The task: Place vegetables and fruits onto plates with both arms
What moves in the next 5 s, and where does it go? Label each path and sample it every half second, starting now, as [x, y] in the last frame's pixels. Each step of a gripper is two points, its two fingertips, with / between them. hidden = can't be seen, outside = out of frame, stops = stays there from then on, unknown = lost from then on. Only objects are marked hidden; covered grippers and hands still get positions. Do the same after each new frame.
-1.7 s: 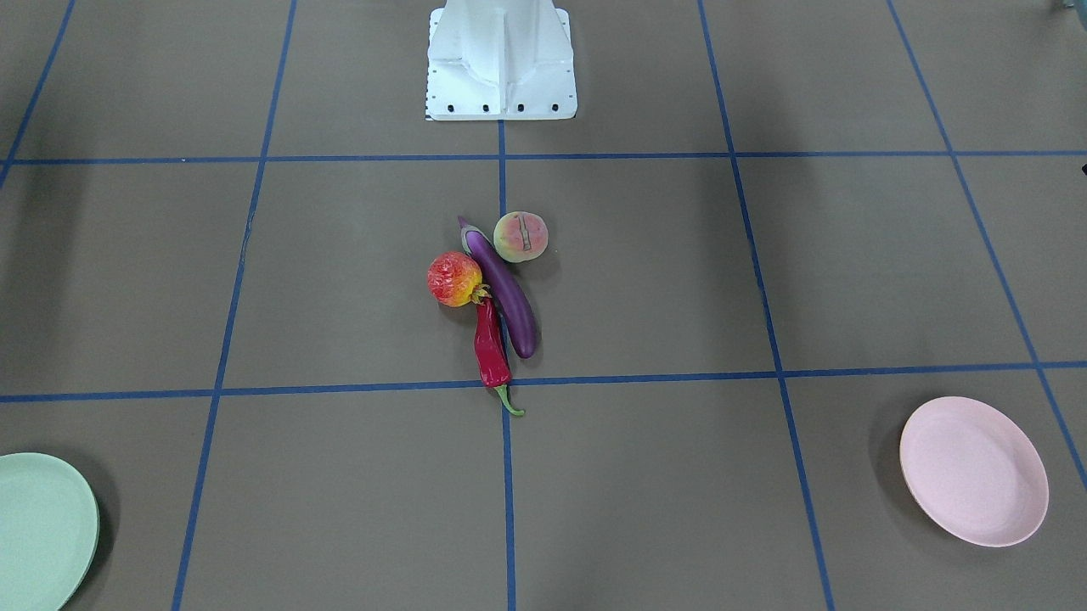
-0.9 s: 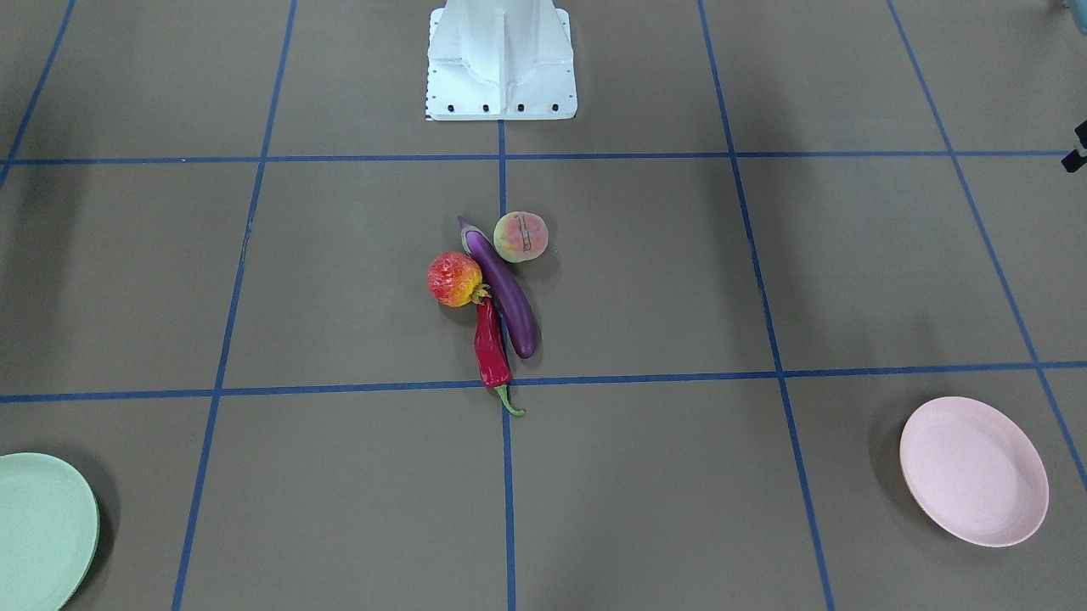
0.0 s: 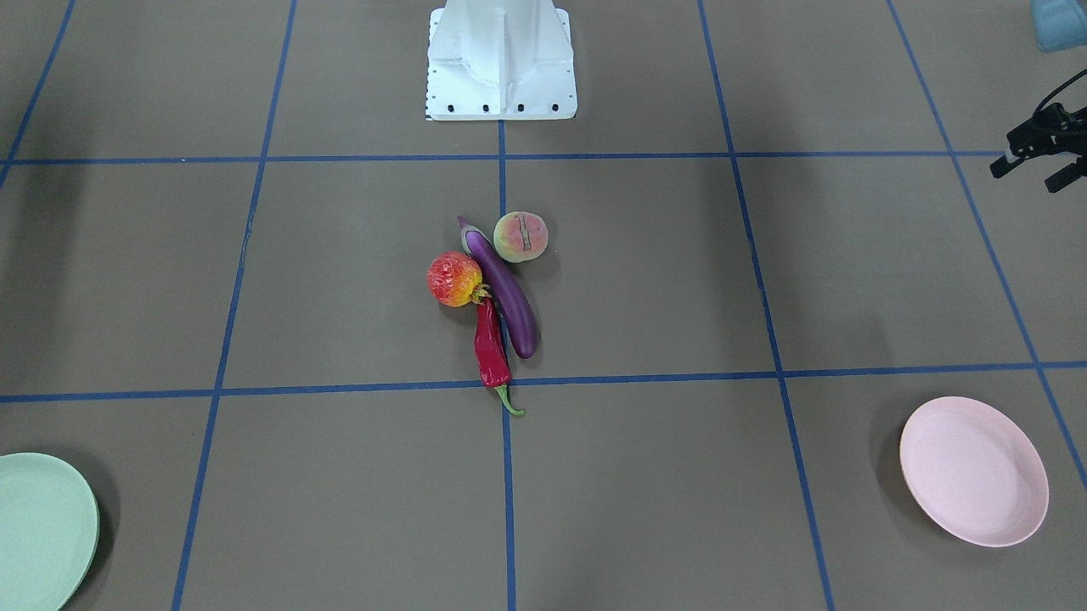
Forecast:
red-yellow pomegranate: [453, 278] [453, 278] [453, 278] [453, 278] [453, 278] [453, 278] [453, 278] [453, 278] [429, 295] [379, 327] [329, 359]
robot's left gripper: [1045, 190]/[993, 176] [1028, 200]/[976, 187] [1027, 201]/[975, 187] [1026, 203]/[975, 189] [1026, 204]/[975, 191] [1026, 204]/[975, 191] [1026, 204]/[975, 191] [1026, 204]/[975, 191] [1026, 204]/[975, 191] [1025, 204]/[974, 190] [977, 223]/[926, 213]
robot's right gripper: outside outside [49, 268]/outside [287, 279]/[229, 284] [445, 241]/[388, 248] [475, 238]/[423, 253] [486, 252]/[430, 263] [486, 266]/[429, 273] [479, 278]/[423, 282] [473, 291]/[424, 293] [386, 347]/[331, 344]

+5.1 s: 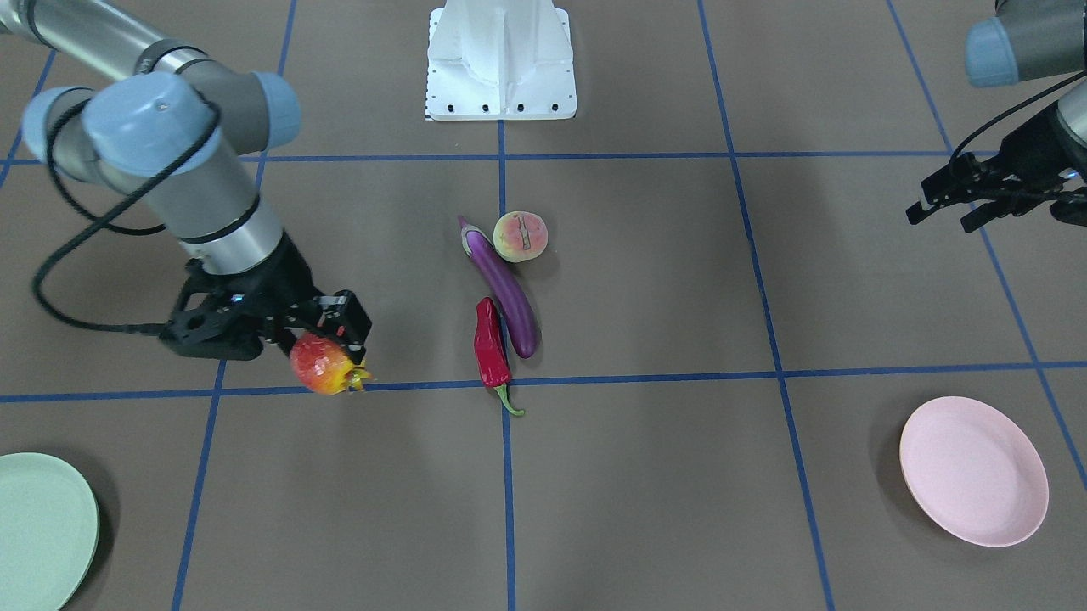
red-yellow pomegranate: [323, 363] hidden hidden hidden [2, 487] stops
purple eggplant: [503, 289] [503, 289] [503, 289] [503, 289] [503, 289] [507, 300] [513, 314] [612, 361] [751, 404] [875, 426] [999, 447]
robot's left gripper: [965, 227]/[913, 218] [841, 253]/[788, 253] [712, 276]/[658, 283] [602, 300]/[546, 310] [539, 291]/[483, 300] [520, 287]/[475, 294] [511, 299]/[487, 304] [595, 351]/[569, 361] [814, 421]/[791, 433] [989, 455]/[968, 463] [1022, 443]/[1001, 452]
robot's right gripper: [361, 358]/[305, 354] [124, 461]/[60, 455] outside outside outside outside [5, 499]/outside [147, 441]/[86, 430] [316, 368]/[261, 356] [406, 342]/[352, 329] [460, 349]/[406, 335]

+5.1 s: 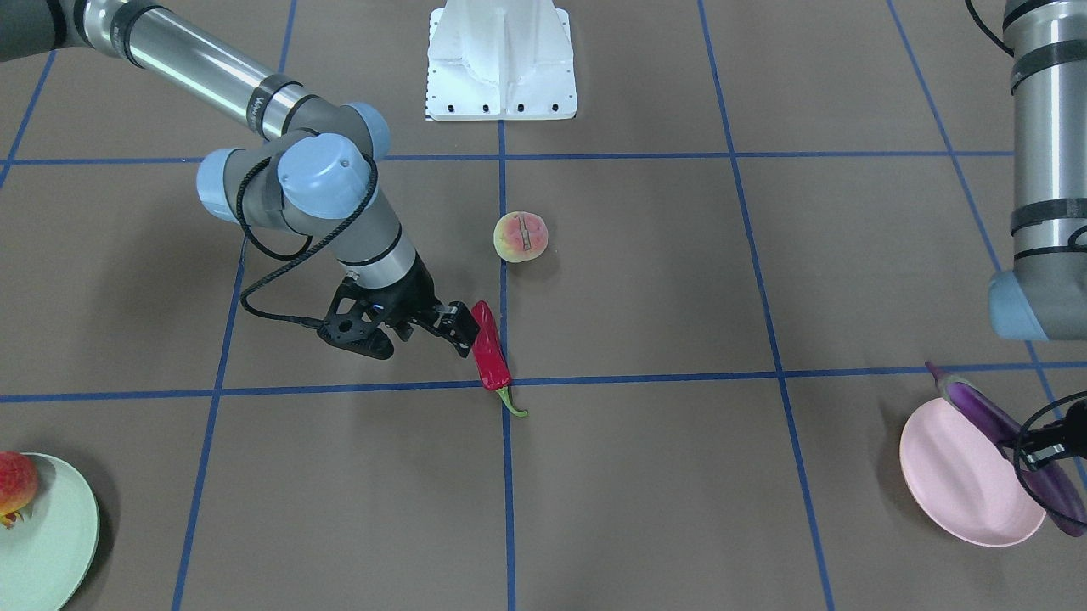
pale pink peach: [521, 236] [521, 236] [521, 236] [521, 236] [521, 236] [520, 237] [518, 236] [514, 235] [513, 240] [463, 275] [397, 320]
robot's left gripper: [1024, 443]/[1003, 452] [1031, 443]/[1009, 453] [1051, 438]/[1000, 462] [1055, 438]/[1000, 463] [1055, 440]/[1000, 465] [1054, 441]/[999, 467] [1053, 436]/[1000, 462] [1052, 428]/[1000, 456] [1052, 423]/[1001, 451] [1051, 425]/[999, 453] [981, 428]/[931, 457]
robot's right gripper: [466, 351]/[412, 337] [502, 334]/[449, 320] [527, 267]/[476, 250] [517, 250]/[474, 219] [524, 247]/[489, 209] [540, 250]/[510, 208] [540, 243]/[511, 201] [537, 247]/[509, 205] [532, 251]/[508, 217] [520, 259]/[495, 224] [426, 326]/[392, 291]

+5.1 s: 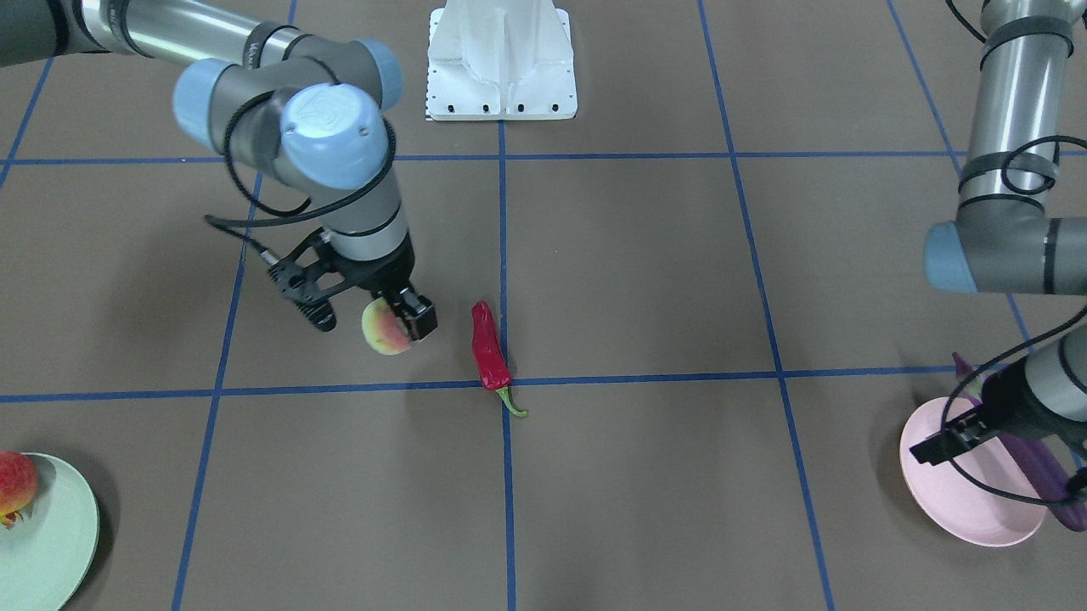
pale pink peach: [389, 326] [256, 417] hidden hidden hidden hidden hidden hidden hidden hidden hidden
red chili pepper: [493, 353] [493, 353] [493, 353] [493, 353] [493, 353] [493, 353] [510, 373] [575, 401] [761, 435] [948, 469] [1000, 483]
robot's left gripper: [963, 425]/[913, 455] [830, 398]/[782, 429] [706, 379]/[655, 408] [603, 346]/[546, 369] [523, 340]/[463, 358] [513, 355]/[453, 366] [490, 364]/[463, 368] [586, 402]/[563, 403] [820, 444]/[795, 445] [997, 490]/[970, 492] [1028, 482]/[981, 485]
robot's right gripper: [407, 339]/[371, 305] [240, 451]/[191, 421] [75, 538]/[19, 514] [1, 573]/outside [4, 558]/outside [15, 529]/outside [22, 478]/outside [21, 426]/outside [18, 372]/outside [26, 339]/outside [38, 329]/outside

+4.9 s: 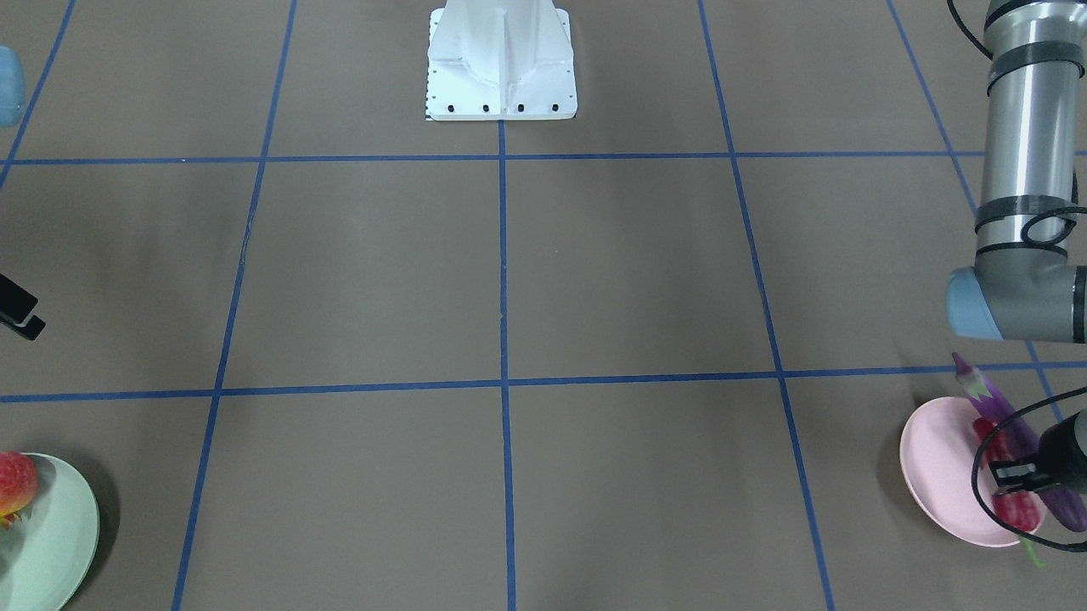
red chili pepper: [1007, 484] [976, 482] [949, 480] stops
robot's left gripper: [1028, 487]/[994, 490] [1020, 416]/[951, 413] [1022, 299]/[956, 293] [1036, 218]/[970, 213] [1076, 178]/[1008, 172] [1082, 170]/[1018, 168] outside/[1046, 190] outside/[1061, 195] outside/[1084, 196] outside outside
robot's right gripper: [36, 331]/outside [29, 287]/outside outside outside outside outside outside outside outside outside outside

